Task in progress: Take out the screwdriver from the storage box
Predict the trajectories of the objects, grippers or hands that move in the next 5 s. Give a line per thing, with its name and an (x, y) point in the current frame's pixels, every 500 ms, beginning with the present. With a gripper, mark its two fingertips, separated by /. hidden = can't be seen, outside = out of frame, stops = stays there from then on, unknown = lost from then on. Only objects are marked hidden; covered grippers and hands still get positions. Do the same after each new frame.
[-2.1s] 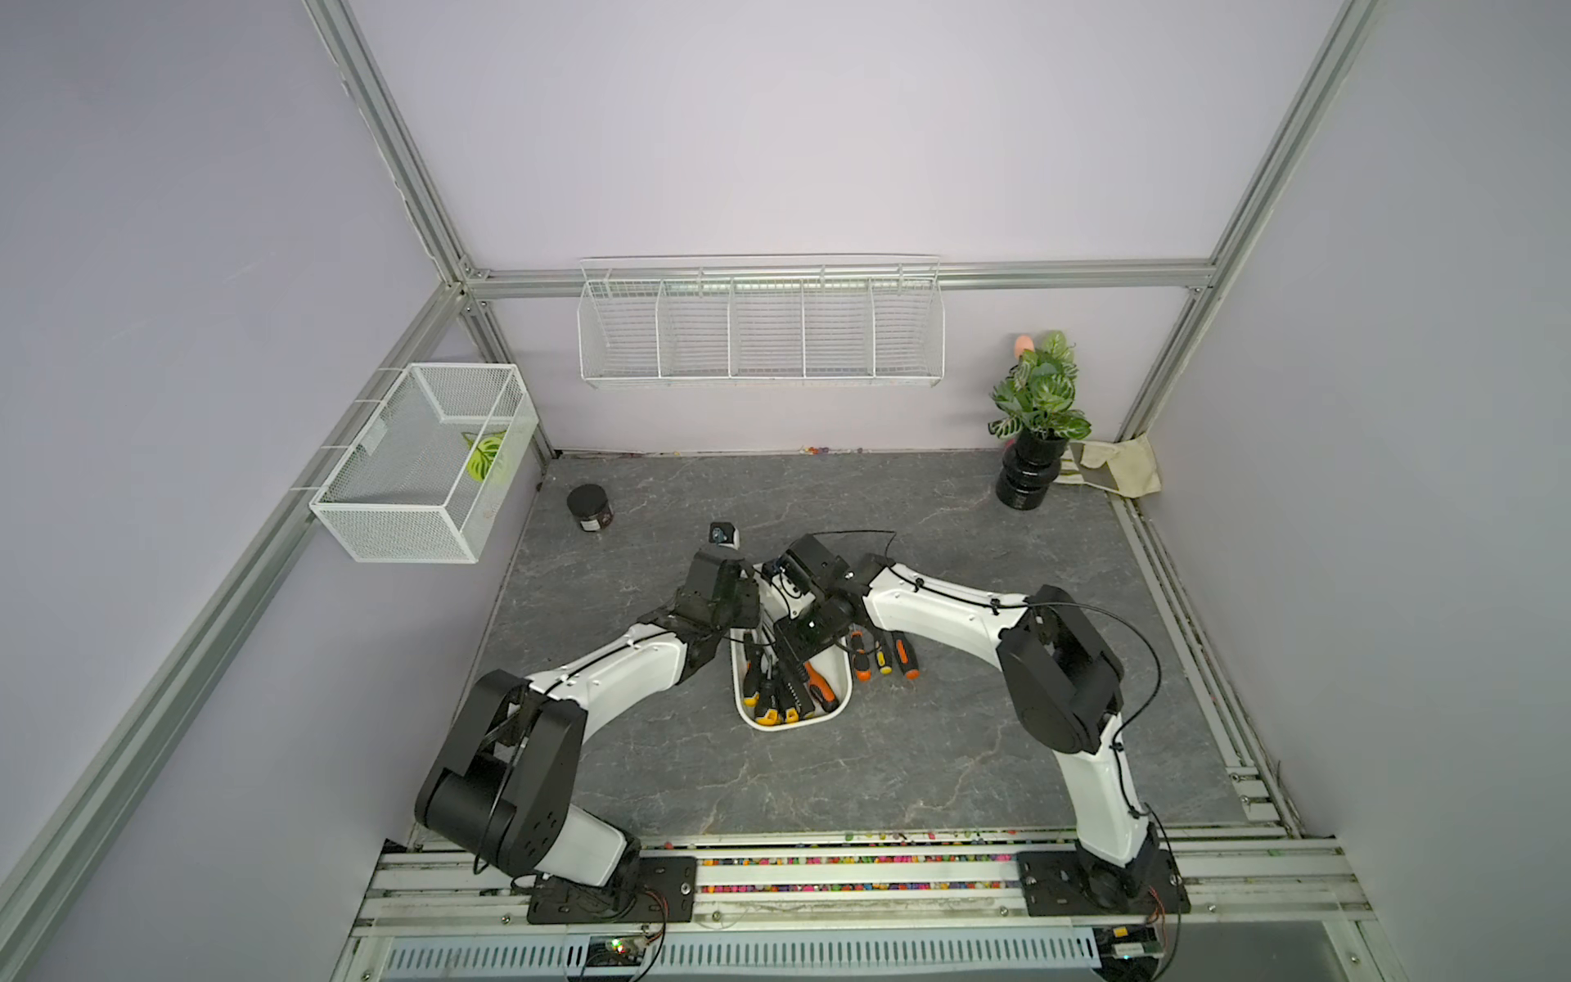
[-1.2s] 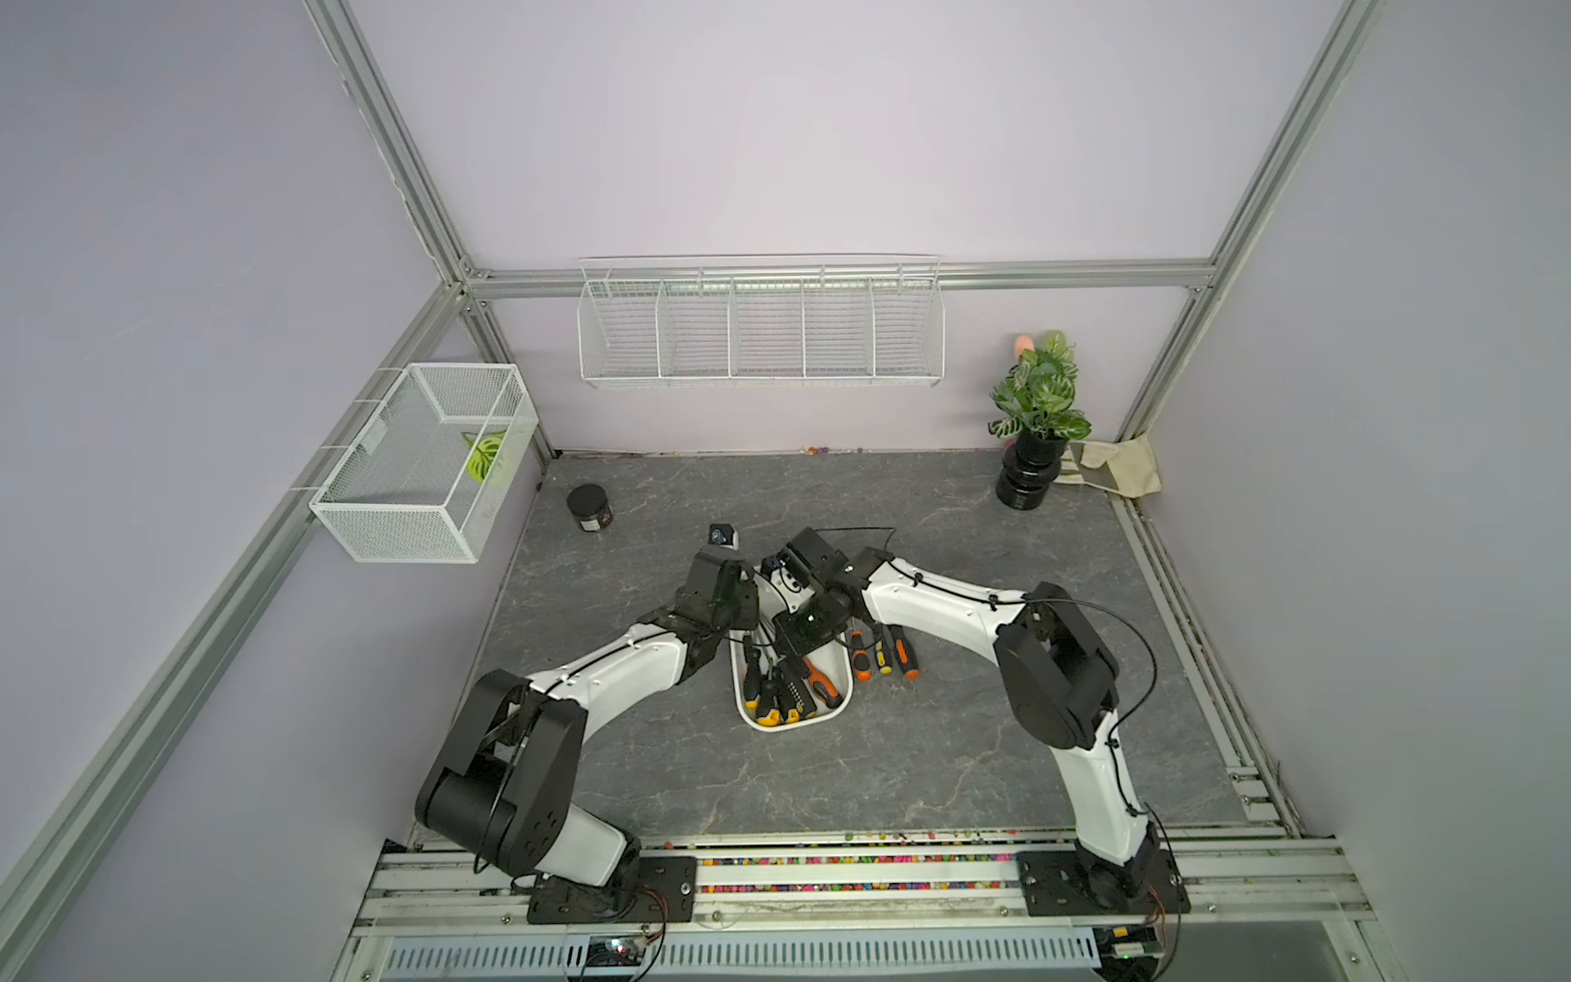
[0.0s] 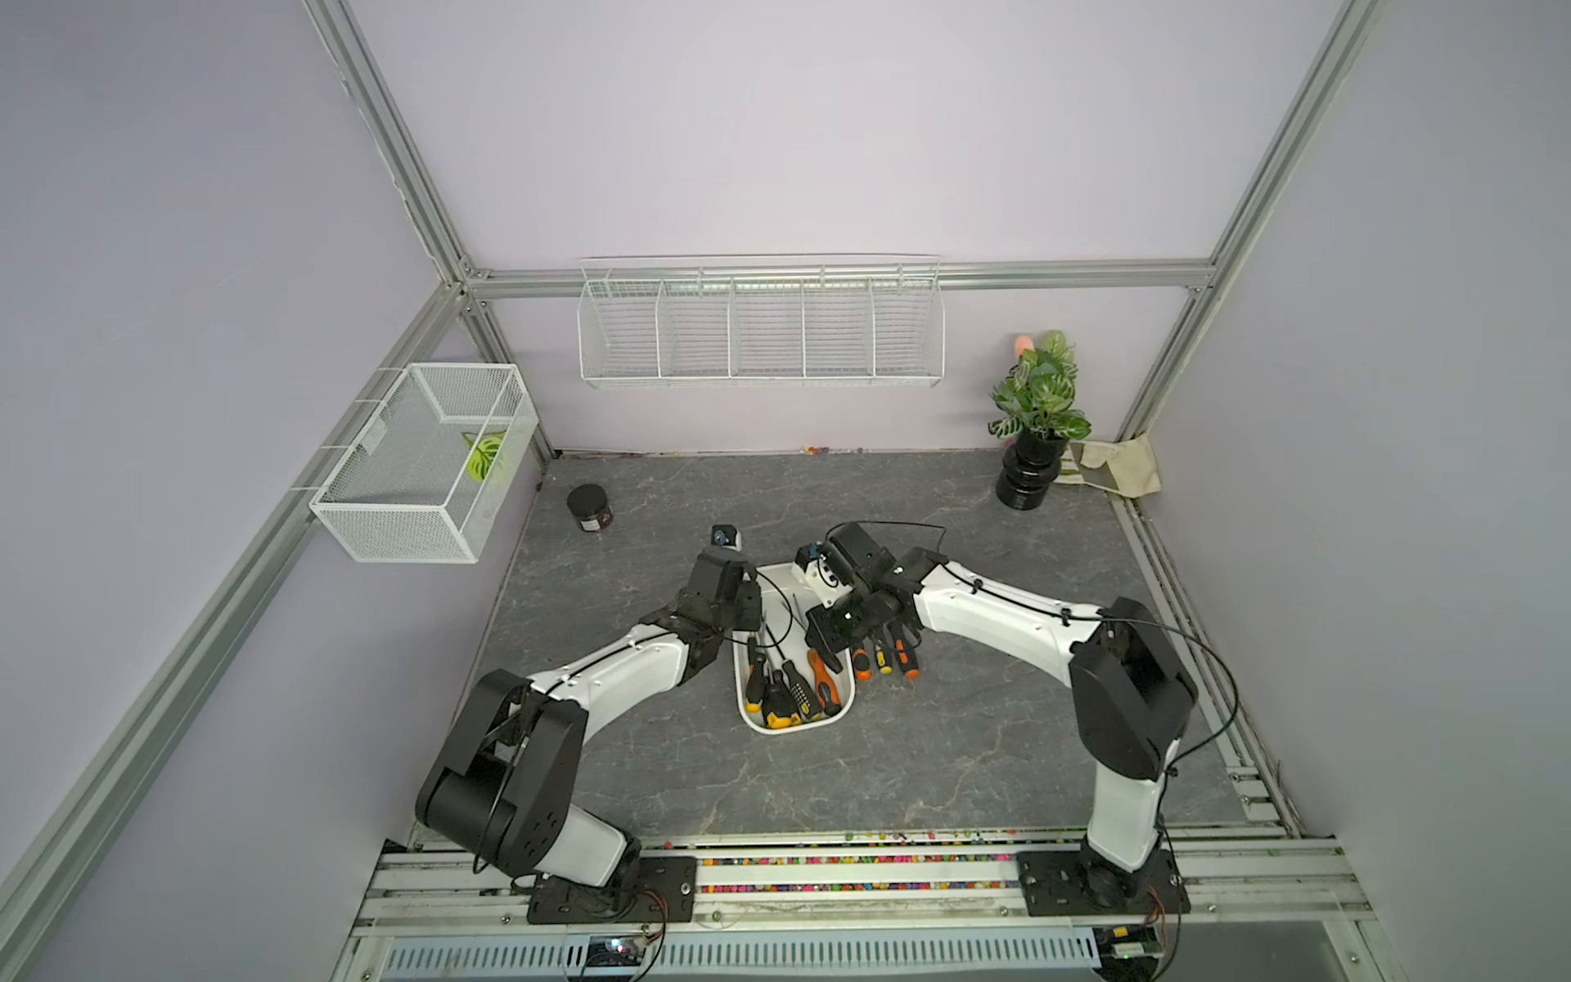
black screwdriver: (822, 641) (854, 641) (893, 636) (935, 640) (940, 643) (931, 638) (925, 636) stops
right gripper: (815, 641)/(825, 636) (847, 641)/(857, 636) (886, 631)/(896, 626) (927, 635)/(937, 630) (933, 638)/(943, 635) (926, 636)/(936, 633) (920, 636)/(930, 633) stops

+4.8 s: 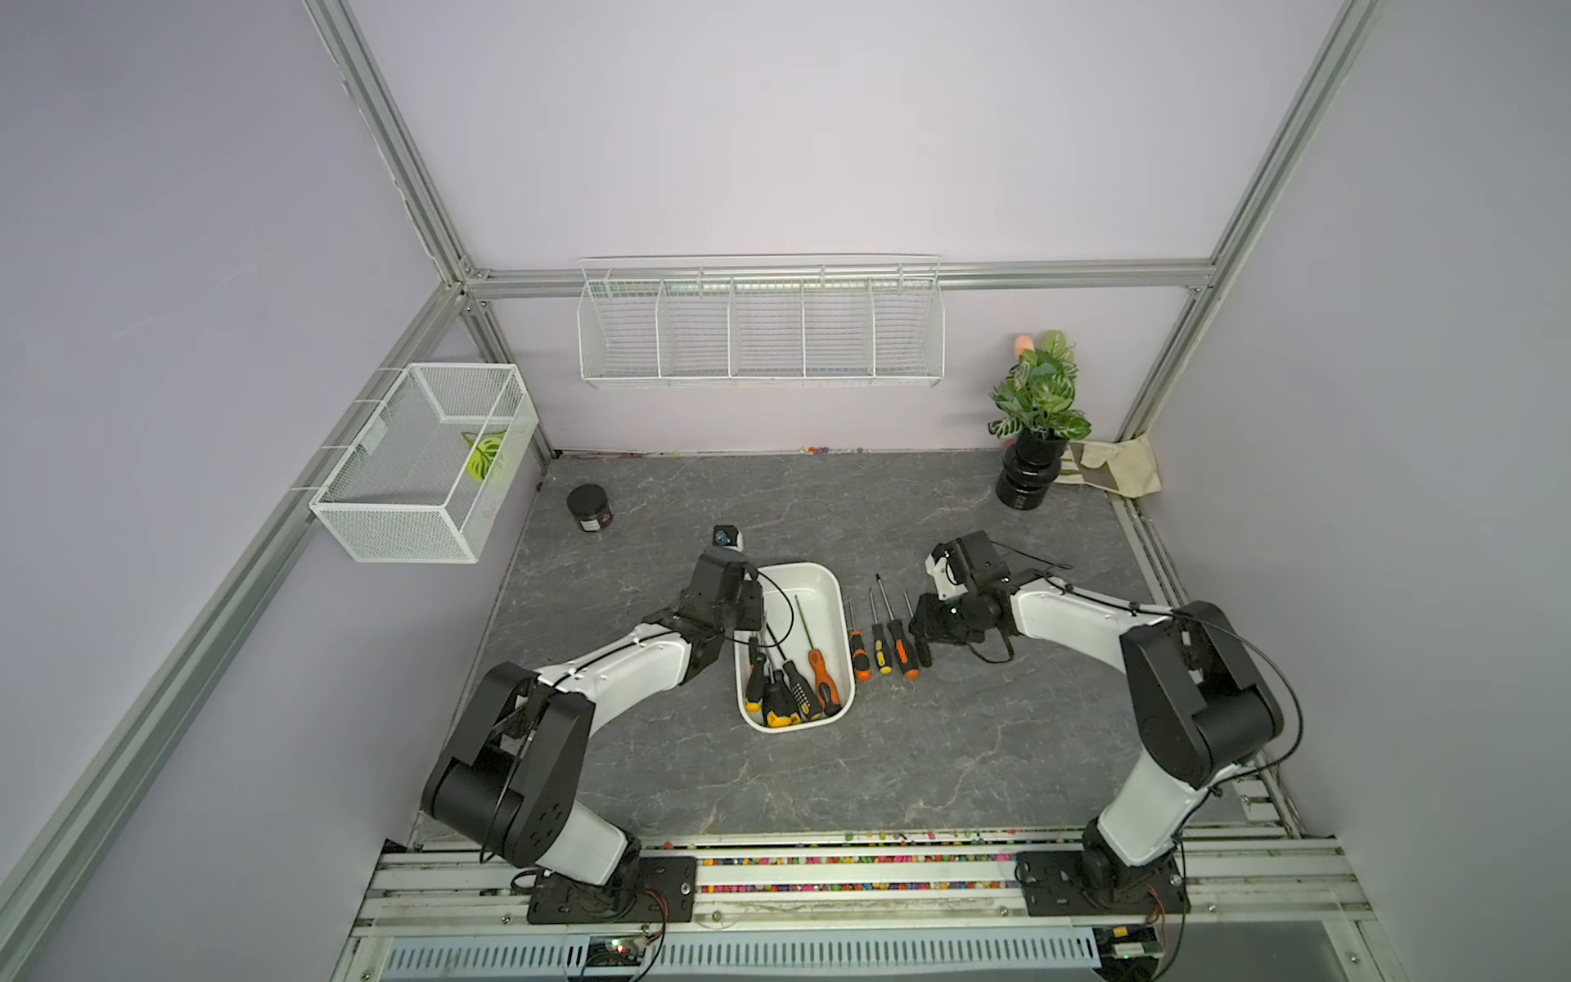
orange screwdriver: (820, 668) (820, 668) (820, 665) (822, 667) (825, 666) (827, 664) (831, 661) (842, 659) (892, 654) (929, 648) (944, 644)
right gripper: (913, 633)/(930, 628) (911, 631)/(928, 624) (835, 649)/(852, 639) (810, 661)/(827, 651) (808, 657)/(824, 649) (813, 651)/(825, 646) (818, 647)/(828, 642) (832, 643)/(841, 638) (882, 635)/(892, 630) (920, 629)/(929, 625) (935, 627)/(944, 624)

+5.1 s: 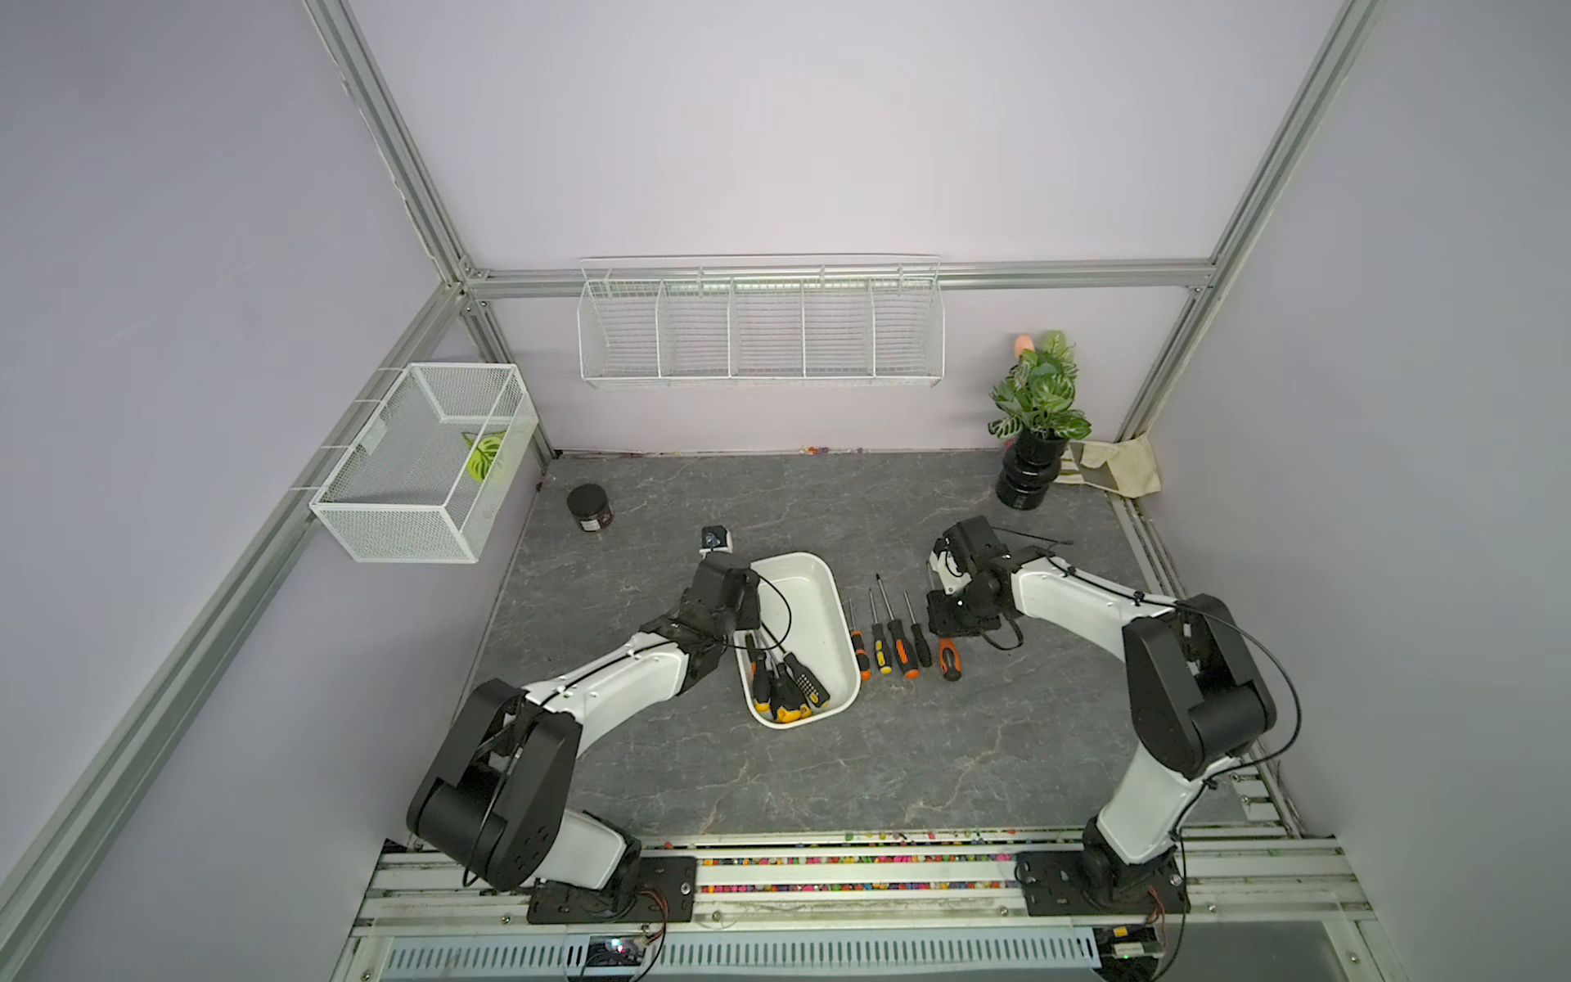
slim black and yellow screwdriver: (800, 670) (800, 670) (800, 670) (800, 670) (800, 670) (800, 670) (800, 670) (801, 670) (802, 668) (807, 664) (829, 649)
right gripper: (938, 626)/(947, 624) (938, 628)/(947, 625) (935, 628)/(947, 626) (930, 625)/(946, 622) (930, 616)/(947, 611) (873, 642)/(890, 634) (795, 673)/(813, 663) (791, 671)/(807, 661) (793, 662)/(805, 654) (795, 655)/(805, 649) (819, 641)/(829, 636)

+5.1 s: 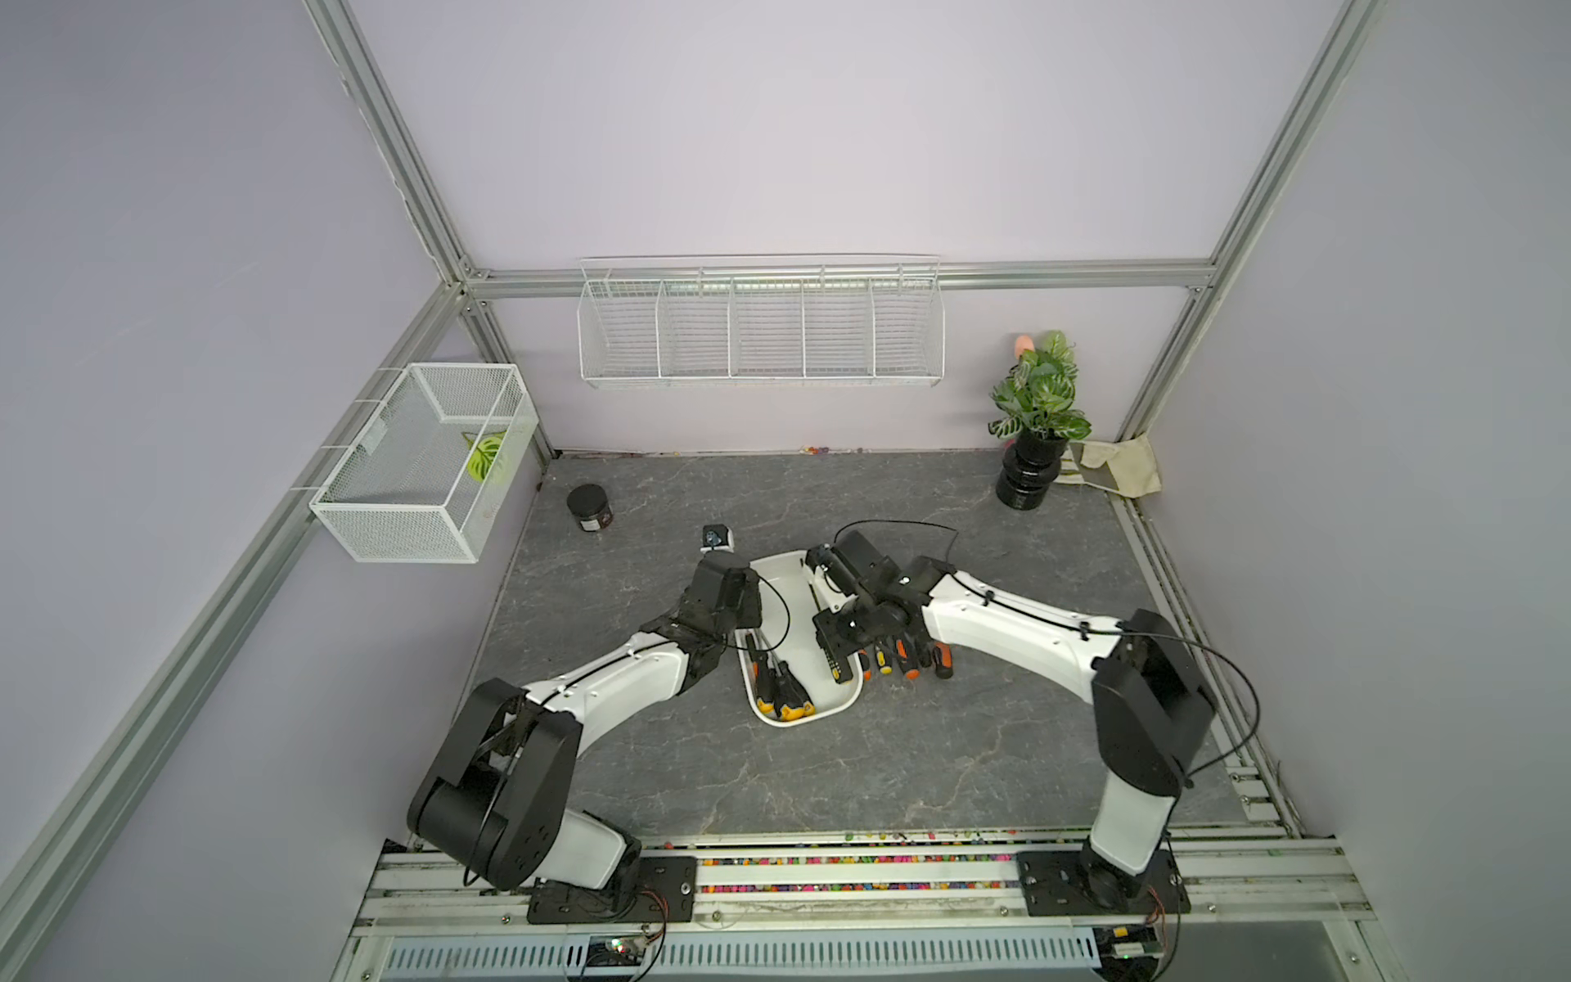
slim black and yellow screwdriver: (835, 646) (887, 630) (946, 631) (963, 637) (965, 638) (965, 638) (965, 638) (965, 638) hidden (965, 638) (965, 638)
right gripper: (825, 638)/(835, 633) (881, 621)/(891, 617) (939, 619)/(949, 617) (955, 624)/(965, 622) (954, 626)/(965, 623) (952, 625)/(965, 621) (949, 624)/(965, 620) (923, 640)/(940, 632) (855, 672)/(871, 660) (803, 683)/(818, 671) (793, 685)/(807, 672)

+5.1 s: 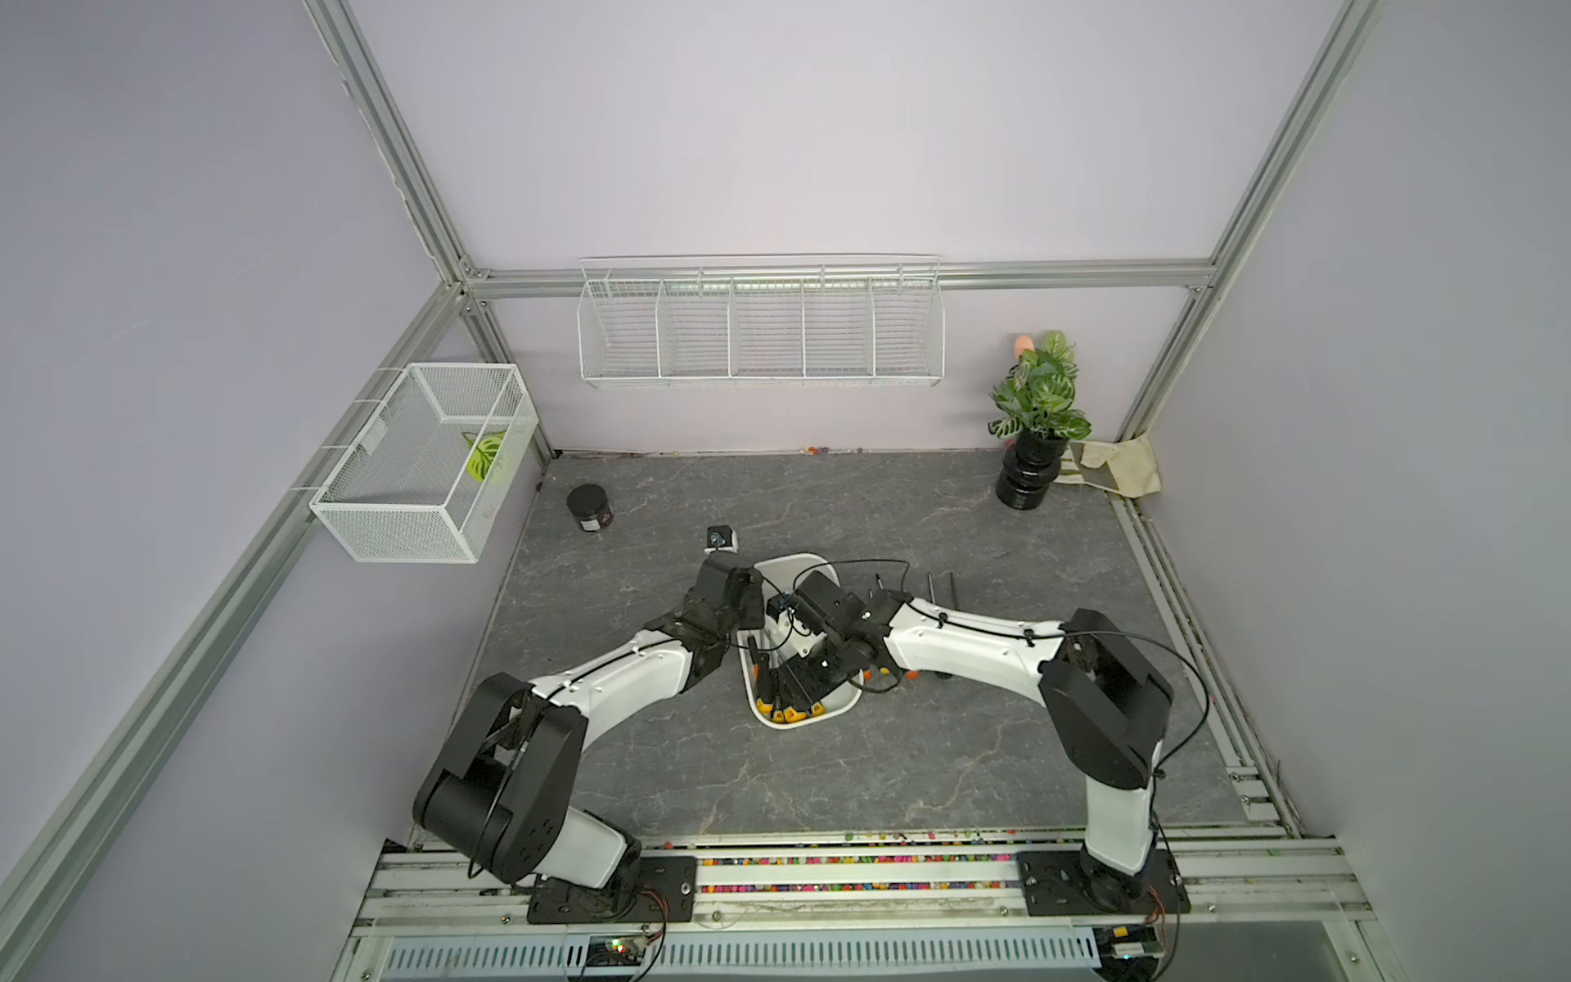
black screwdriver with yellow cap: (798, 682) (800, 680) (810, 675) (815, 673) (817, 673) (821, 673) (825, 671) (832, 663) (839, 652) (847, 641) (950, 633)
right gripper: (790, 685)/(805, 673) (783, 675)/(800, 665) (793, 668)/(810, 658) (795, 662)/(813, 652) (798, 659)/(815, 650) (803, 657)/(819, 648) (804, 653)/(816, 645) (812, 644)/(822, 638) (823, 634)/(833, 628) (835, 624)/(844, 619) (938, 609)/(947, 604)

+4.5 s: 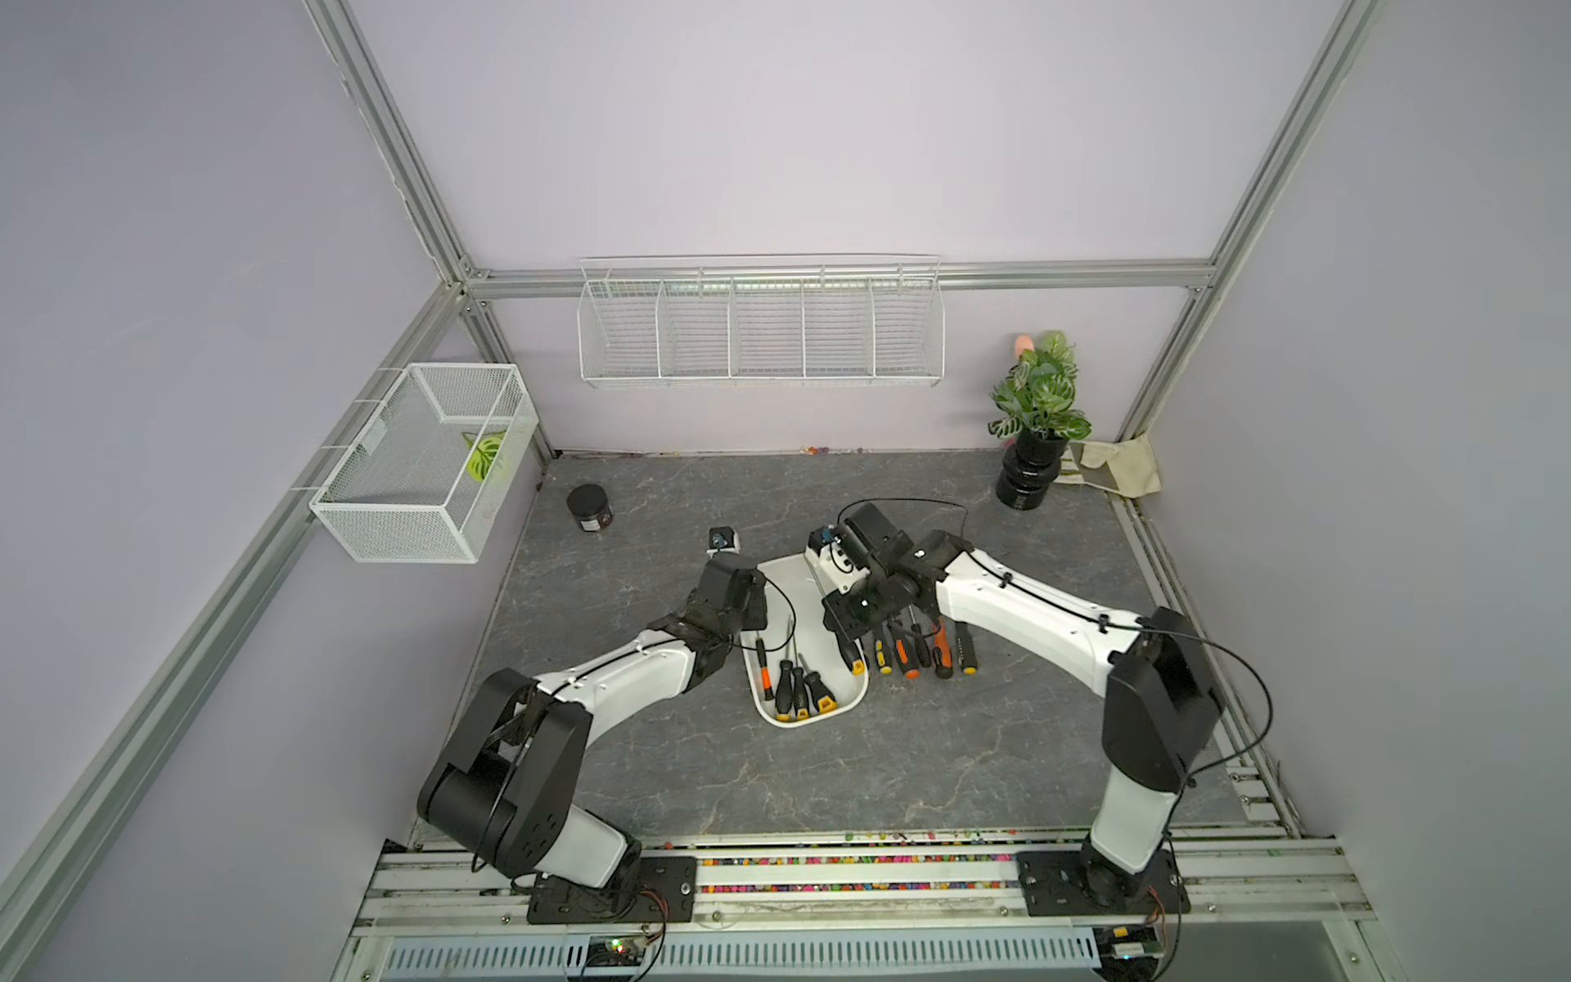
black screwdriver with yellow cap: (847, 641) (950, 633) (992, 638) (988, 642) (987, 643) (987, 642) hidden hidden (987, 641) stops
right gripper: (835, 624)/(844, 619) (938, 609)/(947, 604) (982, 614)/(992, 611) (978, 620)/(988, 617) (977, 621)/(987, 619) (974, 620)/(988, 616) (930, 633)/(948, 627) (861, 658)/(878, 649) (816, 669)/(833, 659) stops

